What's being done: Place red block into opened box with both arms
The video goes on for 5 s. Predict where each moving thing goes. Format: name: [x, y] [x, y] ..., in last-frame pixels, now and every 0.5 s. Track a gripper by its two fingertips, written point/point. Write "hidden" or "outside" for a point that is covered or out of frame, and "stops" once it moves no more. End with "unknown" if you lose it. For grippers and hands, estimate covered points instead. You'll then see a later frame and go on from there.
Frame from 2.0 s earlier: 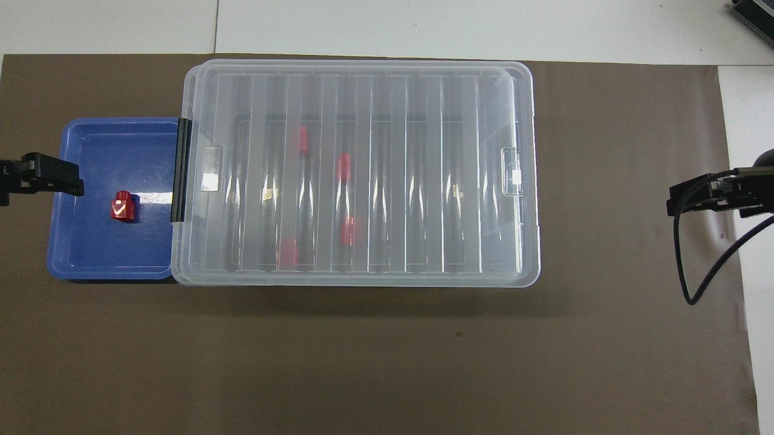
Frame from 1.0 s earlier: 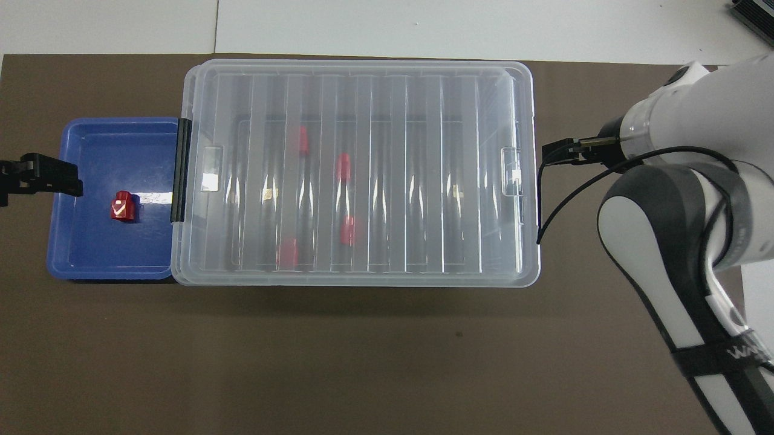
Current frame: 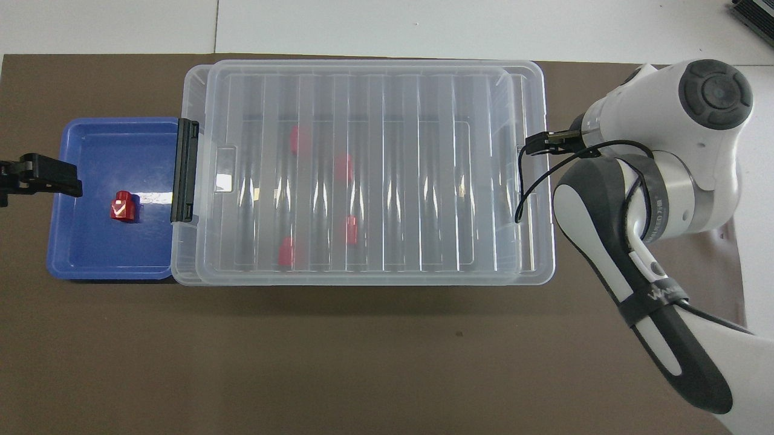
clear plastic lid: [375, 172] [412, 172] [441, 172] [465, 170] [472, 170] stops
red block: [122, 207] [122, 207] [122, 207] [122, 207] [122, 207] [122, 206] [113, 198] [126, 189] [172, 182] [205, 178] [234, 191]
robot's left gripper: [72, 187]/[2, 197] [73, 188]/[3, 198] [89, 198]/[30, 206] [131, 206]/[83, 214] [138, 207]/[94, 214] [133, 209]/[112, 212] [120, 198]/[103, 201] [131, 184]/[113, 191] [187, 175]/[169, 186] [219, 170]/[202, 180] [241, 183]/[226, 192]
robot's right gripper: [584, 146]/[536, 149] [620, 147]/[570, 148] [651, 148]/[599, 149] [675, 149]/[623, 151] [683, 154]/[631, 154] [713, 151]/[654, 152] outside/[709, 181] [746, 202]/[678, 197] [744, 202]/[676, 196] [735, 202]/[669, 196] [732, 204]/[667, 198]

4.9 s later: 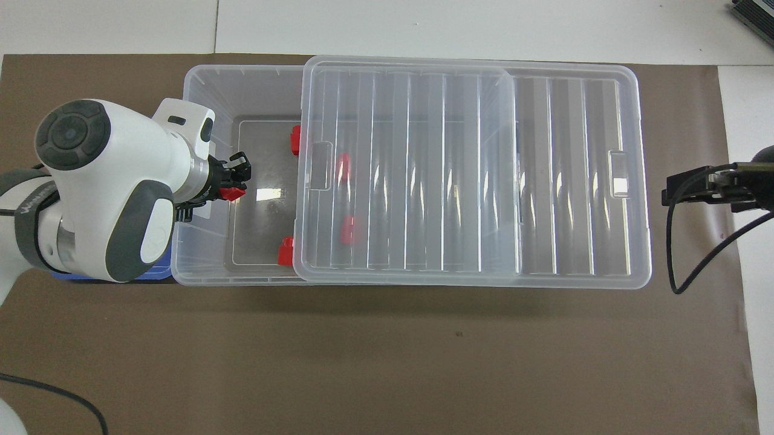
clear plastic lid: [472, 170] [472, 170] [472, 170] [472, 170] [471, 171] [469, 173] [469, 173] [469, 173] [469, 173] [466, 173] [439, 173]
red block: [231, 190] [254, 201] [271, 202] [271, 199] stops
robot's left gripper: [240, 182]/[224, 191] [262, 195]/[247, 202] [277, 196]/[263, 203] [281, 193]/[257, 204] [271, 188]/[229, 205] [246, 188]/[197, 208] [177, 185]/[119, 210] [90, 205]/[17, 221] [40, 211]/outside [44, 207]/outside [58, 203]/outside
robot's right gripper: [732, 204]/[667, 198] [732, 204]/[667, 198] [732, 204]/[667, 198] [732, 204]/[667, 198] [732, 204]/[667, 198] [733, 204]/[668, 198] [734, 204]/[668, 198] [726, 173]/[697, 172] [678, 134]/[678, 134] [647, 115]/[646, 115] [617, 111]/[617, 111]

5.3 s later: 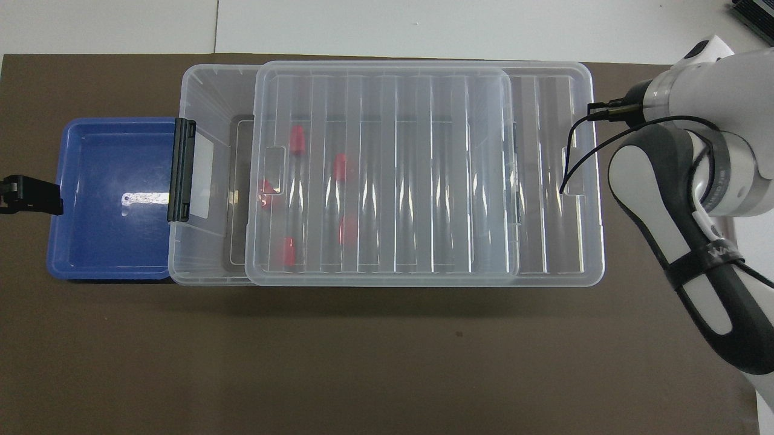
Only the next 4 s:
clear plastic lid: [424, 173] [398, 173] [377, 173] [362, 173] [352, 172] stops
robot's left gripper: [53, 205]/outside [60, 197]/outside [66, 191]/outside [75, 188]/[7, 198] stops
robot's right gripper: [596, 112]/[595, 112] [568, 117]/[567, 117] [549, 121]/[549, 121] [536, 124]/[536, 124] [526, 134]/[526, 134] [549, 135]/[531, 135] [644, 143]/[589, 147] [713, 198]/[648, 193] [728, 213]/[663, 205]

